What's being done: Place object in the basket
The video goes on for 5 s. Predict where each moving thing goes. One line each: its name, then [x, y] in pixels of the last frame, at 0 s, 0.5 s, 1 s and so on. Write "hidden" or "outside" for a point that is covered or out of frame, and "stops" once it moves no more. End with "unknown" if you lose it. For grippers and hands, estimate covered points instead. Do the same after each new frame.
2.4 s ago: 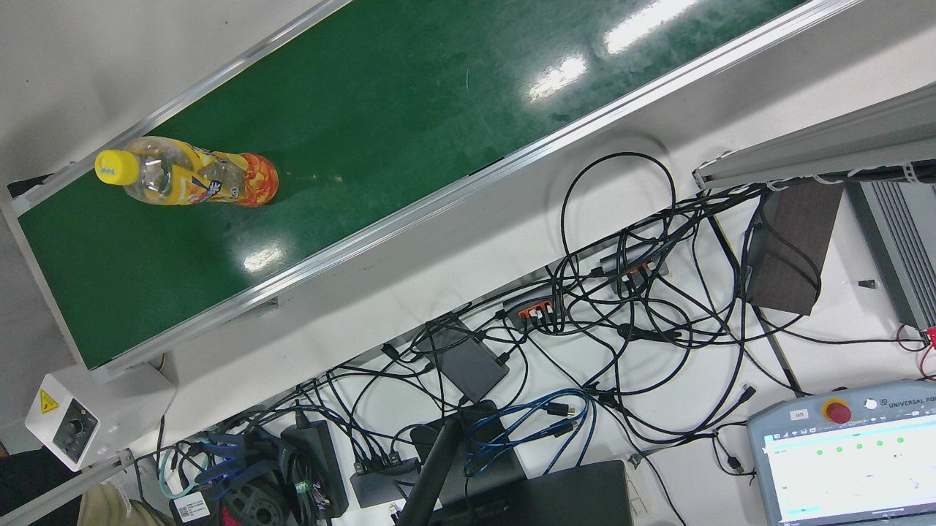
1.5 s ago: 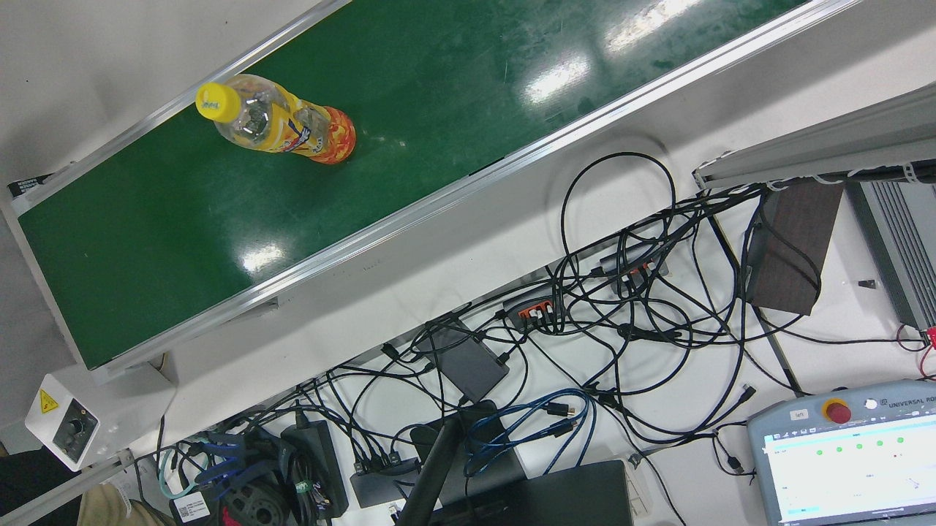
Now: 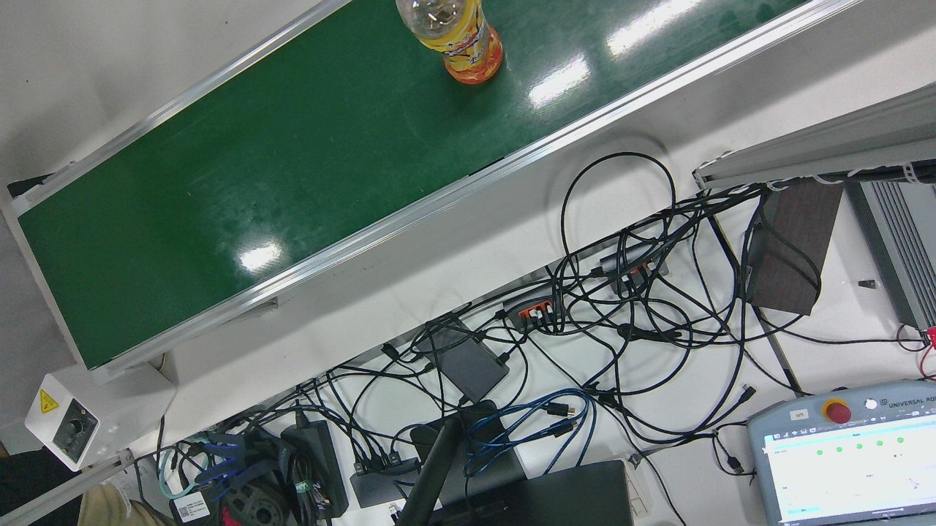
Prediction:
yellow-capped plastic bottle: [449, 26] [519, 13] [579, 5] hidden hidden hidden hidden hidden hidden hidden hidden

